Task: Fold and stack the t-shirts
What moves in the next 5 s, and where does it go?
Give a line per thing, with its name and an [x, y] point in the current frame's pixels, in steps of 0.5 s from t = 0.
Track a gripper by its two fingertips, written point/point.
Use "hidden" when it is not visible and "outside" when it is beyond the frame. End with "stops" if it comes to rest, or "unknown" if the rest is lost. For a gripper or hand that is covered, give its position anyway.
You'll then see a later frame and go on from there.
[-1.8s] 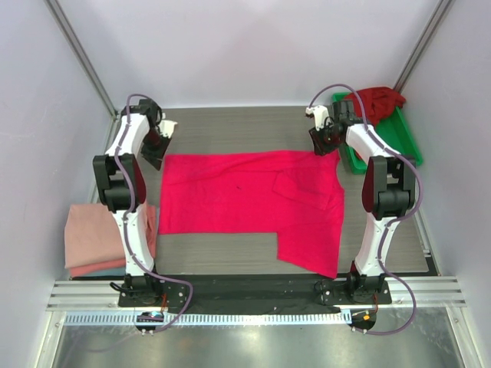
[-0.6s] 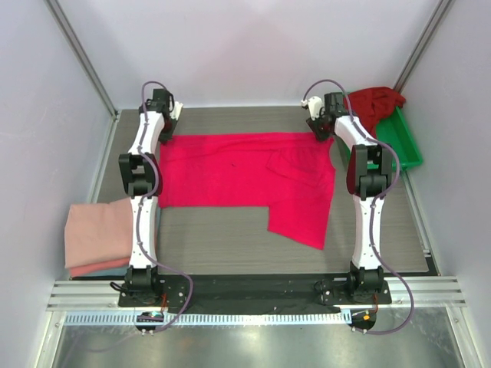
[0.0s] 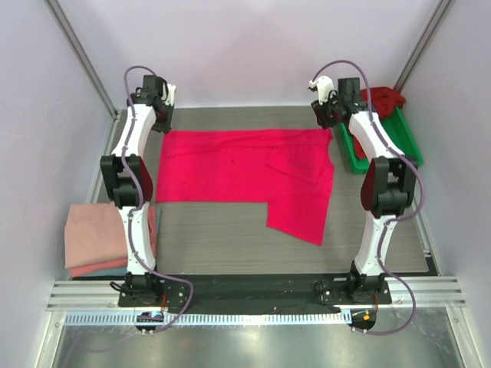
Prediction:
robot's left gripper: [162, 132]/[167, 133] [171, 153]/[176, 153] [163, 154]/[168, 155] [164, 154]/[169, 154] [166, 153]/[171, 153] [169, 155]/[172, 155] [167, 156]/[168, 156] [165, 152]/[166, 152] [163, 150]/[164, 150] [167, 155]/[168, 156] [167, 156]/[169, 156]
robot's right gripper: [317, 124]/[324, 119] [311, 164]/[317, 159] [310, 169]/[316, 164] [310, 173]/[315, 169] [309, 176]/[315, 172] [310, 176]/[315, 172] [309, 176]/[315, 172] [310, 176]/[316, 172] [314, 179]/[319, 174] [314, 180]/[320, 173] [312, 187]/[318, 180]

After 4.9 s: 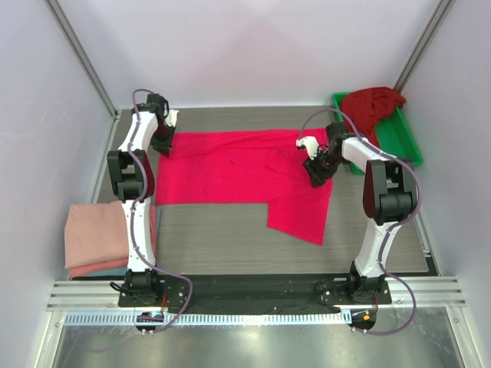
robot's left gripper: [168, 156]/[169, 156] [167, 156]/[168, 156] [167, 156]/[168, 156] [167, 156]/[168, 156] [167, 156]/[168, 156] [166, 160]/[167, 160] [165, 159]/[167, 160] [165, 159]/[167, 160] [164, 157]/[166, 157] [160, 148]/[167, 150] [161, 164]/[174, 167]
robot's right gripper: [312, 186]/[318, 179] [312, 183]/[315, 179] [315, 181]/[315, 180] [317, 176]/[319, 174] [316, 179]/[318, 176] [314, 184]/[314, 184] [316, 183]/[316, 183] [319, 182]/[319, 182] [324, 182]/[324, 182] [321, 193]/[325, 187] [321, 240]/[321, 232]

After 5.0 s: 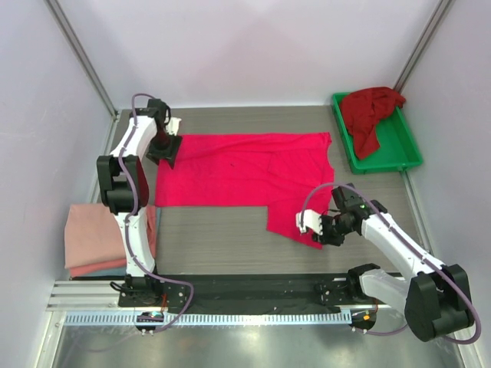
bright pink t-shirt: [254, 177] [254, 177] [254, 177] [254, 177] [254, 176] [254, 176] [254, 176] [254, 176] [251, 171] [250, 164] [249, 159]
robot's left gripper: [160, 165]/[173, 167] [157, 168]/[170, 170] [154, 167]/[167, 170] [139, 173]/[153, 175] [149, 186]/[158, 187] [154, 199]/[163, 199] [155, 203]/[162, 203] [158, 205]/[160, 205] [157, 192]/[158, 192] [159, 169]/[160, 169] [161, 161]/[161, 161]
robot's right gripper: [320, 243]/[319, 235] [319, 250]/[317, 243] [320, 250]/[318, 246] [320, 241]/[320, 241] [319, 236]/[319, 236] [318, 234]/[318, 234] [318, 233]/[318, 233] [318, 232]/[318, 232] [323, 203]/[323, 202] [329, 162]/[329, 162] [325, 133]/[325, 133]

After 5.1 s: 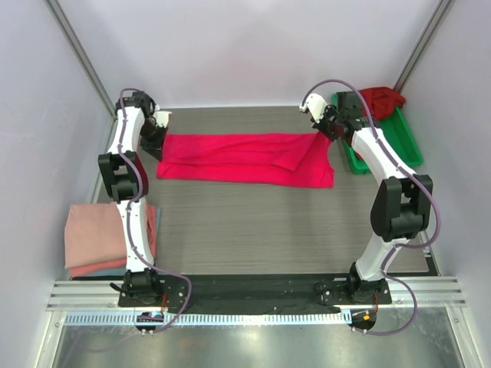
robot's left gripper: [161, 160]/[162, 160] [162, 159]/[162, 159] [156, 154]/[168, 157] [167, 162]/[172, 163] [168, 169]/[174, 170] [168, 169]/[174, 170] [169, 169]/[175, 171] [168, 164]/[177, 166] [163, 161]/[168, 169] [160, 170]/[164, 179] [160, 173]/[164, 180]
robot's right gripper: [323, 130]/[323, 129] [318, 117]/[318, 117] [312, 116]/[317, 112] [293, 149]/[297, 144] [289, 163]/[294, 158] [285, 161]/[290, 156] [287, 157]/[287, 156] [262, 123]/[265, 119] [287, 132]/[292, 127] [286, 143]/[291, 138] [287, 143]/[292, 138]

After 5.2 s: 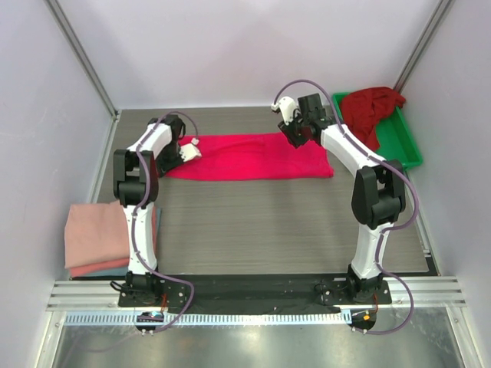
bright pink t-shirt: [248, 156] [249, 161] [250, 165] [252, 168] [250, 178] [248, 187] [248, 189] [248, 189] [248, 189] [249, 185] [250, 180]
robot's left gripper: [161, 177]/[161, 177] [165, 194]/[165, 194] [164, 194]/[164, 194] [171, 204]/[171, 204] [214, 236]/[214, 237] [255, 253]/[255, 255] [275, 212]/[276, 225] [221, 200]/[233, 205] [224, 228]/[235, 227] [228, 231]/[239, 229] [229, 212]/[247, 211]
robot's right gripper: [291, 142]/[296, 137] [318, 139]/[325, 136] [314, 151]/[322, 147] [316, 151]/[317, 150] [295, 130]/[296, 128] [262, 123]/[265, 121] [271, 106]/[282, 101] [275, 122]/[287, 119] [267, 151]/[277, 149] [264, 146]/[274, 144] [262, 139]/[272, 135]

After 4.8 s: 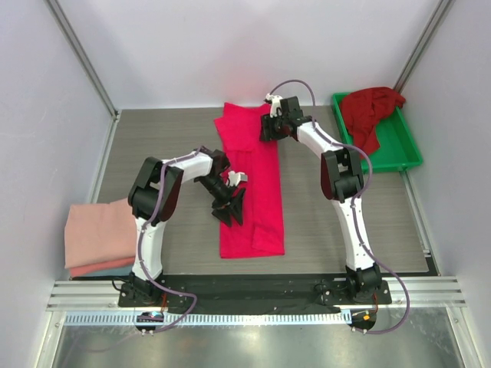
bright pink t-shirt: [250, 180] [250, 180] [250, 180] [250, 180] [250, 180] [250, 180] [250, 180] [250, 178] [250, 167] [250, 157] [250, 152]
robot's left gripper: [232, 226]/[242, 224] [210, 176]/[229, 170] [200, 223]/[212, 208] [195, 244]/[211, 227] [200, 248]/[210, 243] [214, 252]/[225, 249] [222, 253]/[231, 251] [222, 250]/[223, 250] [219, 213]/[219, 213] [224, 174]/[225, 174] [224, 159]/[224, 159]
robot's right gripper: [261, 140]/[271, 137] [270, 130]/[282, 127] [279, 209]/[289, 213] [287, 238]/[298, 244] [285, 243]/[296, 249] [281, 245]/[291, 251] [280, 248]/[287, 252] [282, 252]/[282, 252] [279, 213]/[279, 213] [279, 171]/[279, 171] [274, 154]/[274, 155]

